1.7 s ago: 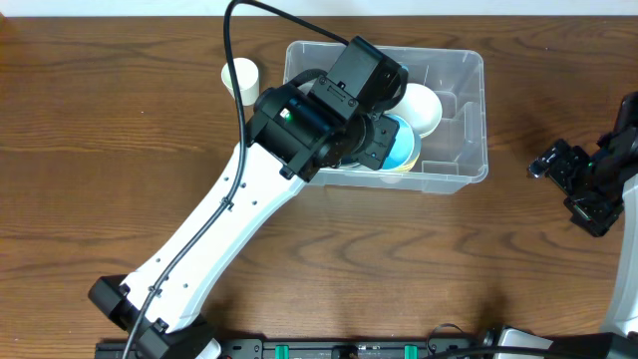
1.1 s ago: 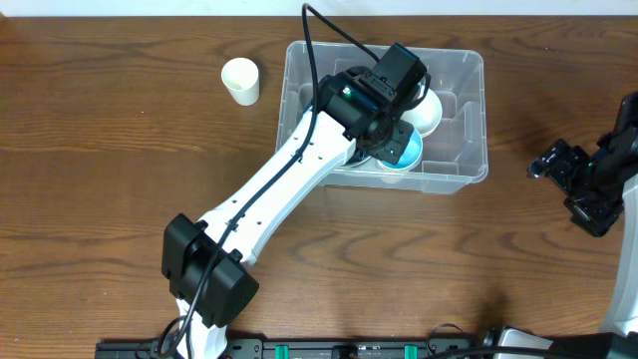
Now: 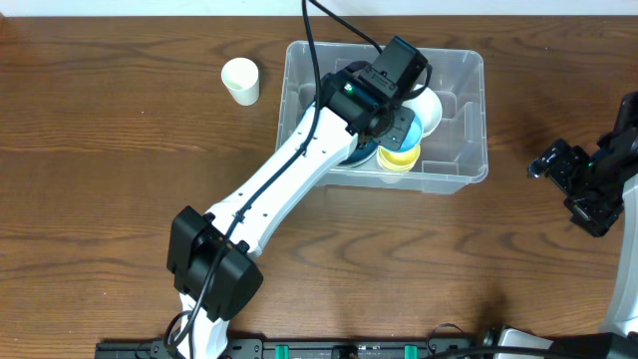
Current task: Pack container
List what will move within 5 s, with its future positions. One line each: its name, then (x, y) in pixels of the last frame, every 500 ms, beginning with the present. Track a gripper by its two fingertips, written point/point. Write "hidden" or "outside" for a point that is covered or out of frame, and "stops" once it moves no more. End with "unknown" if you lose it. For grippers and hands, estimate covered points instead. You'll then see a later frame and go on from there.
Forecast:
light blue cup: (402, 131) (379, 122) (356, 114) (332, 106) (273, 96) (246, 95) (272, 95) (302, 92) (293, 97) (275, 120) (257, 144)
robot's left gripper: (386, 124)/(387, 125) (381, 127)/(382, 127) (330, 105)/(331, 106) (316, 106)/(317, 106) (238, 101)/(239, 100) (225, 105)/(226, 104) (242, 91)/(243, 91) (297, 94)/(298, 94) (260, 93)/(261, 93) (218, 121)/(219, 120) (226, 158)/(227, 158)

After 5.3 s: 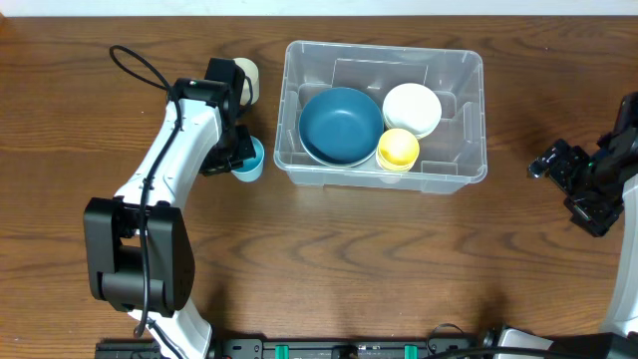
light blue cup: (246, 159) (249, 163) (251, 167) (253, 171) stops
robot's left gripper: (228, 168)/(229, 167) (235, 173)/(236, 173) (236, 179)/(237, 178) (237, 181)/(238, 180) (230, 183)/(245, 178) (207, 132)/(235, 123) (148, 145)/(197, 120) (148, 156)/(197, 131) stops
robot's right gripper: (530, 173)/(570, 215) (530, 173)/(570, 215) (530, 173)/(570, 215) (530, 173)/(570, 215) (530, 173)/(570, 215) (530, 173)/(570, 215) (530, 173)/(570, 215) (527, 164)/(564, 206) (510, 114)/(510, 114) (419, 14)/(419, 14) (338, 45)/(338, 45)

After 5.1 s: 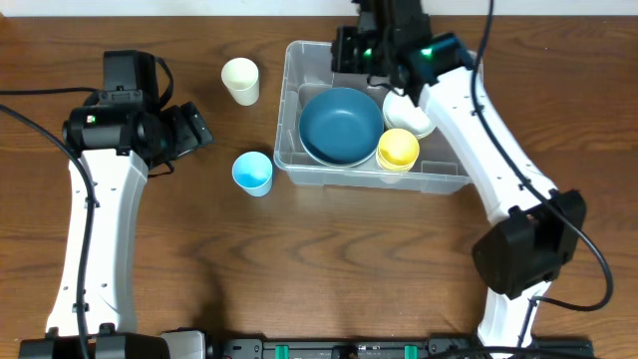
stacked bowls with dark blue top: (341, 127) (341, 127) (341, 127) (341, 127) (340, 124) (340, 116) (341, 107) (342, 102) stops
robot's right gripper: (331, 50)/(331, 50) (336, 80)/(336, 80) (338, 104)/(338, 104) (338, 109)/(338, 109) (339, 97)/(339, 97) (340, 86)/(340, 86) (351, 70)/(351, 70) (356, 66)/(356, 66) (361, 65)/(361, 65) (353, 42)/(379, 47) (506, 75)/(558, 111)

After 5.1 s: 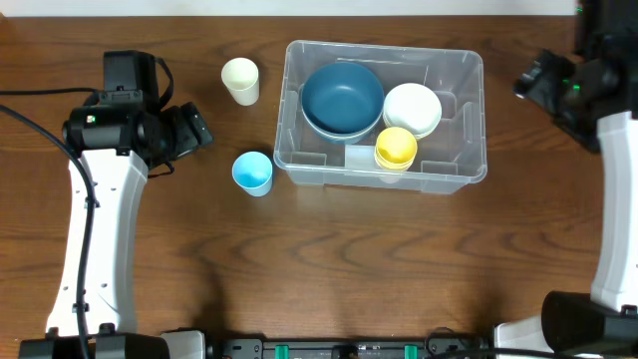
light blue cup: (253, 174) (253, 174) (253, 174) (253, 174) (253, 174) (253, 174) (248, 167) (243, 161) (236, 144) (246, 95) (330, 108)
robot's left gripper: (148, 156)/(197, 132) (148, 155)/(197, 131) (148, 156)/(197, 132) (161, 168)/(209, 143) (191, 174)/(239, 157) (200, 186)/(245, 171) (206, 187)/(245, 174) (226, 185)/(227, 185) (215, 149)/(215, 149) (238, 87)/(240, 87) (311, 108)/(312, 108)
robot's right gripper: (529, 88)/(579, 127) (544, 132)/(588, 172) (534, 145)/(577, 184) stops

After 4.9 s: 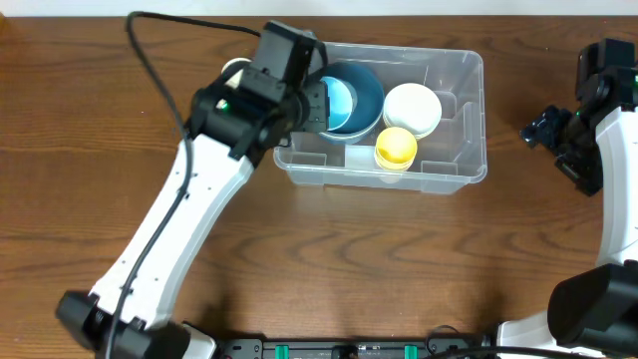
light blue cup: (330, 103) (329, 129) (329, 135) (330, 142) (325, 148) (315, 154) stops
robot's left gripper: (311, 101)/(312, 101) (310, 130)/(311, 130) (312, 139)/(313, 139) (310, 144)/(311, 144) (307, 149)/(313, 149) (292, 139)/(311, 139) (291, 118)/(309, 118) (297, 129)/(318, 129) (303, 141)/(322, 141) (302, 152)/(318, 152) (318, 152)/(319, 152)

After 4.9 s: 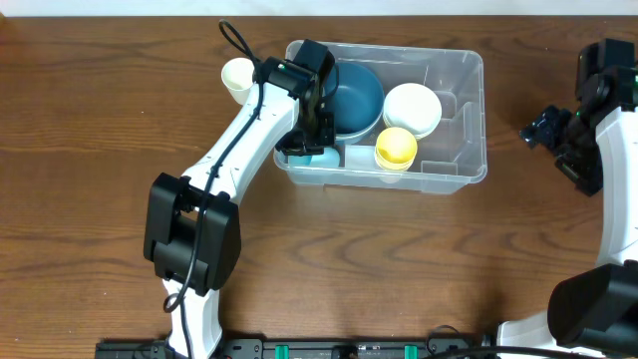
light blue cup: (312, 156) (310, 155) (326, 153) stops
cream cup: (240, 81) (240, 81) (240, 81) hidden hidden (240, 81) (240, 81) (237, 86) (235, 88) (227, 55) (300, 103)
robot's left gripper: (315, 152)/(318, 152) (319, 152)/(320, 152) (328, 158)/(334, 158) (324, 146)/(346, 149) (205, 57)/(257, 47) (158, 63)/(199, 44) (191, 87)/(228, 72) (200, 99)/(228, 88) (218, 99)/(218, 98) (203, 62)/(204, 62) (283, 104)/(284, 104)

